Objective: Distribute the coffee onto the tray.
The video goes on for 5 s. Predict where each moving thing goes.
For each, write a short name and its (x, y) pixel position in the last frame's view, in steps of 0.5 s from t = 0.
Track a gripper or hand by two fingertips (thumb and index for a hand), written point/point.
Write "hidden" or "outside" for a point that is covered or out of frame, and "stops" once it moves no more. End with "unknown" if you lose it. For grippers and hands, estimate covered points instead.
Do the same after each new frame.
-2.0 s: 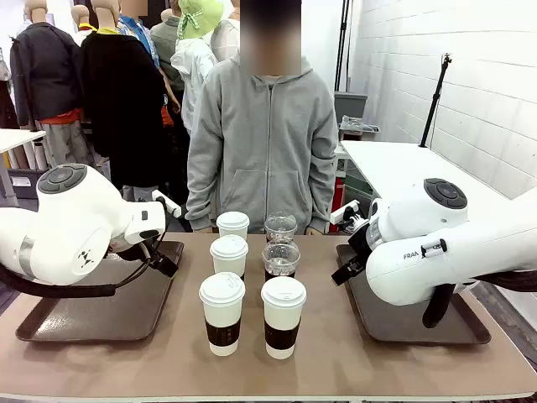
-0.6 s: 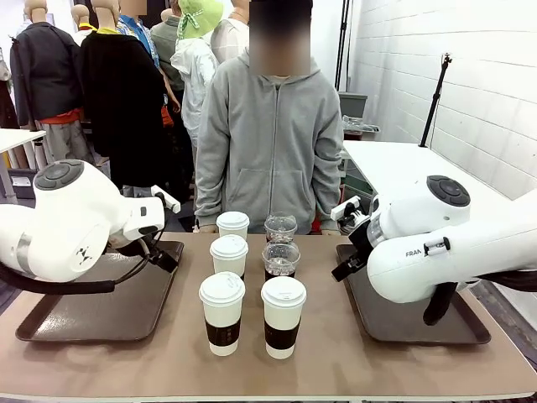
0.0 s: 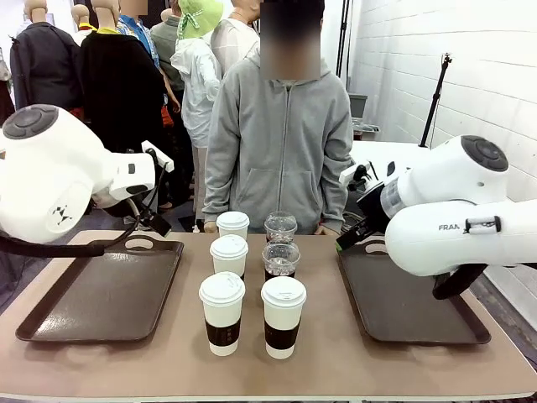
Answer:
white lidded paper cup with dark sleeve: (233, 240) (233, 240) (233, 240) (233, 240) (233, 240) (233, 240) (234, 240) (230, 229) (217, 216) (174, 209) (126, 213)
hand on the left: (219, 235)/(213, 243) (215, 236)/(209, 243) (213, 239)/(206, 247) (216, 235)/(208, 243) (221, 217)/(210, 229) (241, 207)/(208, 228) (246, 214)/(217, 232) (239, 204)/(215, 221) (225, 190)/(202, 207) (186, 179)/(157, 195) (142, 187)/(110, 190)
hand on the right: (317, 233)/(323, 244) (309, 236)/(315, 245) (303, 240)/(309, 248) (307, 241)/(312, 249) (313, 242)/(318, 249) stops
robot's left gripper: (167, 233)/(140, 214) (164, 223)/(137, 207) (160, 208)/(135, 200) (149, 211)/(128, 211) stops
robot's right gripper: (365, 228)/(339, 244) (368, 221)/(343, 234) (378, 216)/(360, 221) (382, 224)/(369, 223) (382, 225)/(368, 224) (383, 226)/(369, 224) (383, 225)/(369, 224) (384, 226)/(370, 224) (375, 206)/(364, 208) (364, 200)/(359, 210) (365, 201)/(360, 212)

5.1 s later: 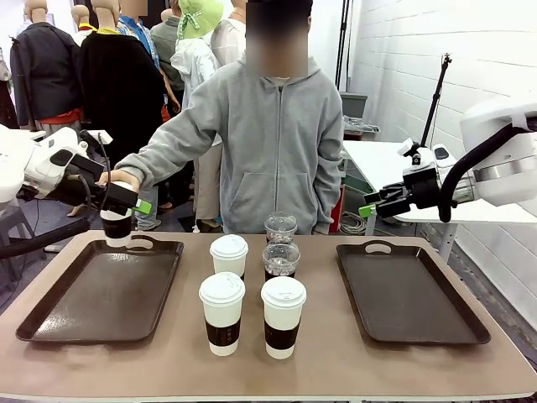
white lidded paper cup with dark sleeve: (117, 214) (96, 230) (98, 236) stops
hand on the left: (133, 189)/(101, 190) (112, 213)/(79, 211) (115, 218)/(73, 213) (125, 202)/(93, 196) (159, 205)/(135, 203) (198, 214)/(183, 215) (237, 223)/(231, 228) (241, 228)/(234, 233) (225, 235)/(218, 242) (234, 235)/(213, 248) (242, 236)/(207, 254)
hand on the right: (312, 243)/(318, 249) (312, 240)/(318, 248) (312, 240)/(318, 248) (315, 242)/(320, 248) (320, 242)/(325, 249) (325, 242)/(330, 249) (330, 242)/(335, 249) (327, 242)/(332, 249) (320, 242)/(325, 249) (316, 241)/(322, 248) (313, 240)/(318, 247)
robot's right gripper: (364, 201)/(360, 212) (362, 201)/(358, 215) (349, 209)/(346, 227) (340, 215)/(339, 232) (341, 214)/(339, 231) (326, 218)/(326, 234) (311, 227)/(312, 242) (301, 230)/(303, 243) (295, 231)/(297, 244) (292, 236)/(295, 249) (288, 239)/(292, 251)

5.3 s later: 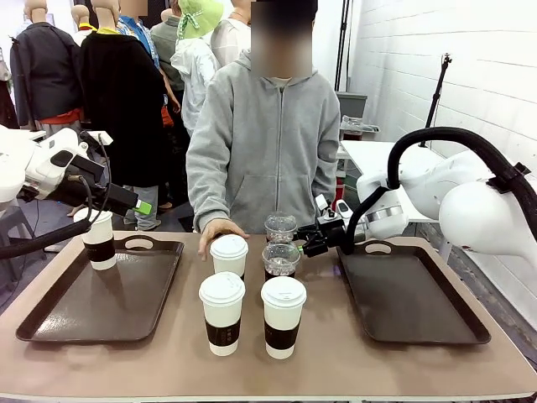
white lidded paper cup with dark sleeve: (229, 269) (229, 269) (229, 268) (217, 261) (189, 244) (160, 234) (125, 248) (91, 262) (81, 269) stops
clear plastic cup of amber drink: (280, 241) (280, 241) (280, 241) (284, 236) (294, 222) (307, 212) (327, 216) (348, 220) (359, 225) (370, 231) (376, 237)
hand on the left: (248, 236)/(204, 258) (244, 239)/(210, 260) (242, 240)/(214, 260) (230, 232)/(202, 250) (204, 215)/(174, 226) (176, 206)/(144, 210) (141, 226)/(110, 222) (105, 246)/(76, 234) (95, 255)/(63, 241) (137, 246)/(101, 235) (209, 233)/(186, 232)
robot's right gripper: (286, 240)/(289, 252) (280, 240)/(284, 252) (277, 243)/(281, 253) (277, 244)/(280, 252) (281, 237)/(285, 245) (306, 213)/(309, 220) (344, 220)/(348, 228) (348, 223)/(351, 231) (351, 226)/(354, 234) (369, 234)/(371, 243) (373, 242)/(376, 251)

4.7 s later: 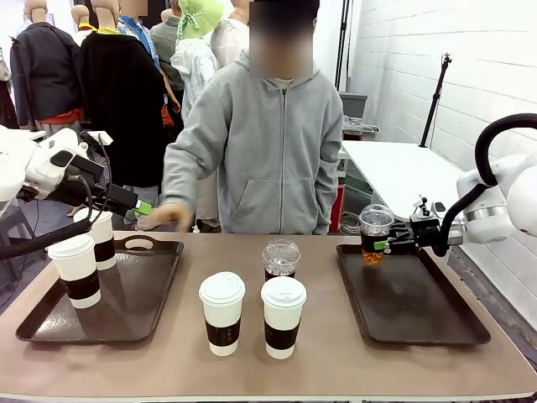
white lidded paper cup with dark sleeve: (222, 313) (222, 313) (222, 313) (222, 313) (222, 313) (222, 313) (222, 313) (222, 313) (222, 313) (222, 312) (218, 271)
hand on the left: (180, 233)/(143, 225) (228, 233)/(215, 237) (236, 235)/(228, 242) (234, 238)/(227, 246) (232, 238)/(224, 246) (230, 238)/(222, 246) (220, 222)/(214, 231) (214, 235)/(179, 257) (240, 269)/(179, 294) (242, 274)/(207, 292) (234, 237)/(204, 253)
robot's right gripper: (372, 237)/(375, 246) (373, 243)/(376, 251) (374, 243)/(378, 252) (379, 243)/(383, 253) (396, 249)/(399, 259) (400, 251)/(403, 260) (400, 250)/(403, 260) (400, 251)/(403, 260) (401, 242)/(405, 252) (402, 250)/(408, 262) (400, 259)/(409, 274)

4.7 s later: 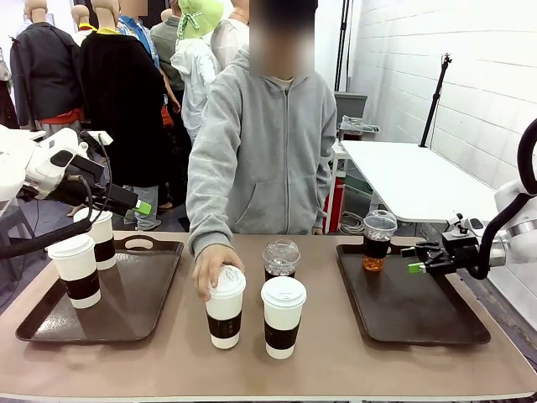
white lidded paper cup with dark sleeve: (224, 306) (214, 248) (162, 225) (140, 240) stops
hand on the left: (243, 270)/(214, 285) (227, 215)/(198, 231) (180, 204)/(143, 203) (168, 222)/(134, 220) (213, 217)/(189, 219) (257, 213)/(245, 218) (258, 212)/(250, 218) (242, 222)/(233, 228) (224, 233)/(216, 240) (217, 236)/(210, 244) (214, 238)/(208, 246)
hand on the right: (311, 238)/(316, 245) (313, 239)/(318, 247) (315, 242)/(321, 249) (319, 243)/(324, 250) outside outside outside outside (310, 232)/(321, 239) (309, 182)/(318, 196) (297, 190)/(315, 201)
robot's right gripper: (402, 255)/(409, 268) (397, 261)/(407, 277) (386, 262)/(398, 279) (374, 261)/(383, 278) (367, 263)/(374, 280) (367, 263)/(375, 280) (367, 263)/(375, 280) (359, 260)/(366, 277) (341, 259)/(347, 276) (329, 261)/(334, 278) (314, 259)/(320, 276)

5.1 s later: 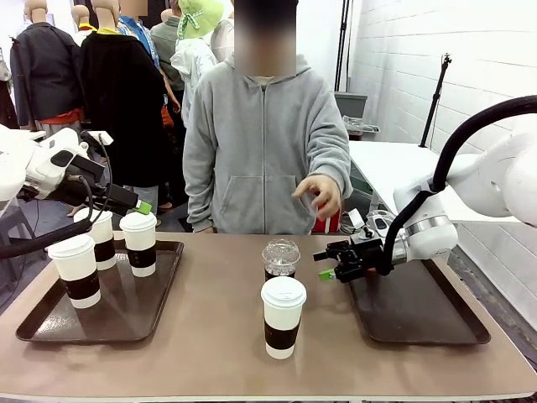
white lidded paper cup with dark sleeve: (283, 317) (283, 317) (283, 317) (287, 299) (273, 245) (246, 193) (238, 191) (215, 210) (169, 234) (149, 259) (132, 270)
hand on the left: (214, 238)/(207, 246) (212, 237)/(206, 244) (211, 234)/(205, 243) (213, 233)/(207, 241) (225, 200)/(216, 212) (228, 165)/(228, 184) (230, 168)/(236, 191) (218, 184)/(209, 212) (188, 225)/(152, 227) (167, 256)/(131, 244) (148, 269)/(117, 252)
hand on the right: (294, 196)/(315, 205) (276, 251)/(307, 269) (263, 276)/(293, 301) (272, 257)/(298, 283) (265, 205)/(281, 227) (240, 163)/(249, 177) (247, 155)/(253, 166) (291, 200)/(293, 211) (319, 230)/(325, 236) stops
robot's right gripper: (314, 259)/(319, 276) (326, 257)/(331, 273) (342, 256)/(347, 272) (342, 255)/(347, 271) (342, 255)/(347, 271) (342, 255)/(347, 271) (342, 255)/(347, 271) (342, 255)/(347, 271) (334, 257)/(339, 273) (320, 260)/(323, 276) (311, 262)/(313, 279)

